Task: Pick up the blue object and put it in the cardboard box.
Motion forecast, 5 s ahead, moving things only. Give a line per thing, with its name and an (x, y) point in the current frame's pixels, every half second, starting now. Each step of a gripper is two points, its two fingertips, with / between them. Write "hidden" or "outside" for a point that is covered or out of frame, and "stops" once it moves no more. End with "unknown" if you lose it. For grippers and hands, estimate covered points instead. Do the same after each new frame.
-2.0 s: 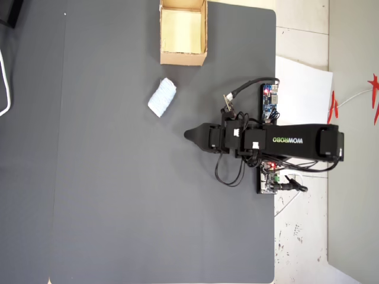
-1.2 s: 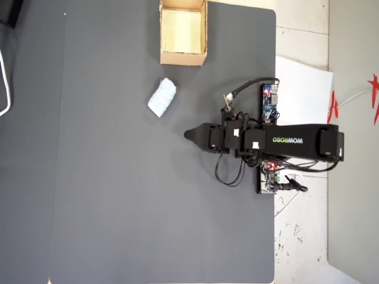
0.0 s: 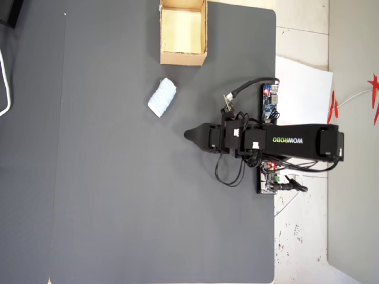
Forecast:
light blue spool of string: (162, 98) (162, 98) (162, 98) (162, 98) (162, 98) (162, 98) (162, 98) (162, 98) (162, 98) (162, 97) (157, 90)
black robot gripper: (184, 134)/(187, 135) (184, 134)/(187, 135) (184, 134)/(187, 135) (184, 134)/(187, 135) (184, 134)/(187, 135) (184, 134)/(186, 134) (181, 129)/(185, 131) (169, 115)/(179, 120) (156, 100)/(174, 108) (153, 92)/(172, 103) (152, 85)/(166, 94)

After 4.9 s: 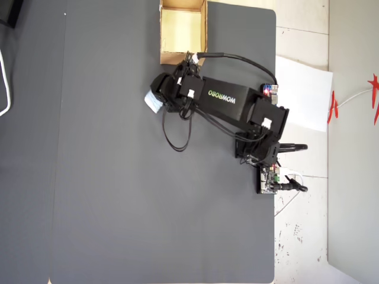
light blue spool of string: (159, 93) (150, 78) (167, 61) (184, 44) (180, 28) (180, 37) stops
black robot gripper: (153, 88)/(168, 98) (144, 70)/(159, 82) (162, 52)/(174, 66) (179, 33)/(189, 49) (180, 11)/(189, 37) (177, 21)/(185, 43) (174, 77)/(180, 87) (177, 118)/(181, 121) (182, 129)/(184, 130) (184, 130)/(186, 131) (185, 130)/(187, 131)

